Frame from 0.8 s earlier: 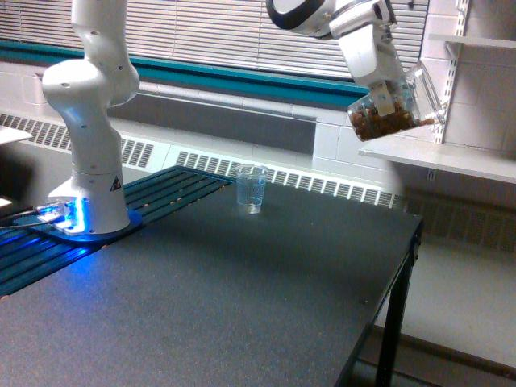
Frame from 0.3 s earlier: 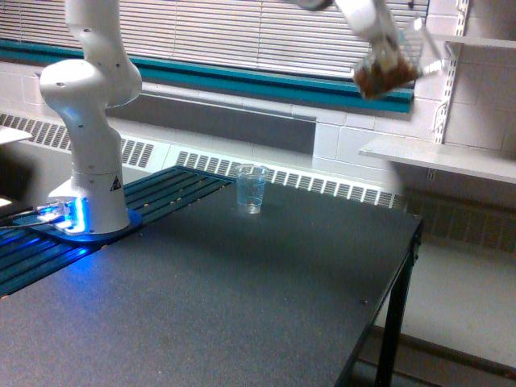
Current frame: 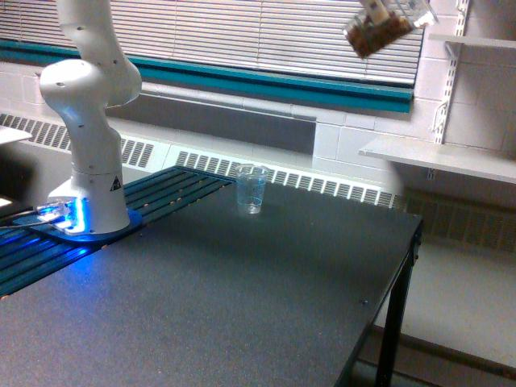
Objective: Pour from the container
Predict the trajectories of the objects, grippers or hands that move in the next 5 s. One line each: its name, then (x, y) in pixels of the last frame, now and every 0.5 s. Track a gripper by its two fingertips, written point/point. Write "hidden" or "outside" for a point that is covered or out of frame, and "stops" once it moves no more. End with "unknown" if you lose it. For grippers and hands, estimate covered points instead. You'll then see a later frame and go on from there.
clear glass jar: (389, 19) (356, 12) (320, 19) (287, 40) (269, 60) (262, 72) (258, 83) (256, 88) (255, 89) (253, 90) (249, 96)
brown pellets: (377, 35) (347, 27) (313, 33) (280, 54) (261, 72) (253, 83) (249, 92) (247, 96) (247, 97) (246, 98) (245, 104)
gripper: (390, 31)/(391, 32) (357, 14)/(357, 15) (322, 25)/(322, 26) (286, 50)/(286, 50) (268, 69)/(268, 69) (261, 80)/(262, 80) (257, 93)/(258, 92) (256, 100)/(257, 99) (256, 97)/(257, 96) (252, 97)/(254, 96) (245, 107)/(246, 106)

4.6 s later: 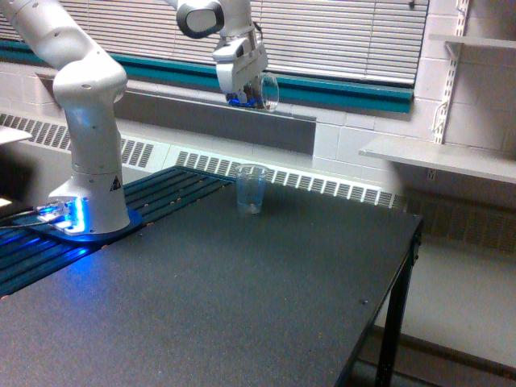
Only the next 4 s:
clear glass jar: (252, 91) (248, 97) (243, 104) (240, 109) (239, 113) (238, 116) (238, 120) (238, 123) (237, 125)
brown pellets: (246, 98) (245, 105) (244, 112) (244, 120) (246, 134) (250, 159) (252, 185) (253, 195) (253, 200)
gripper: (251, 99)/(252, 98) (243, 108)/(245, 107) (239, 113)/(241, 112) (237, 117)/(238, 115) (235, 120)/(237, 119) (234, 123)/(236, 121) (233, 126)/(235, 124) stops

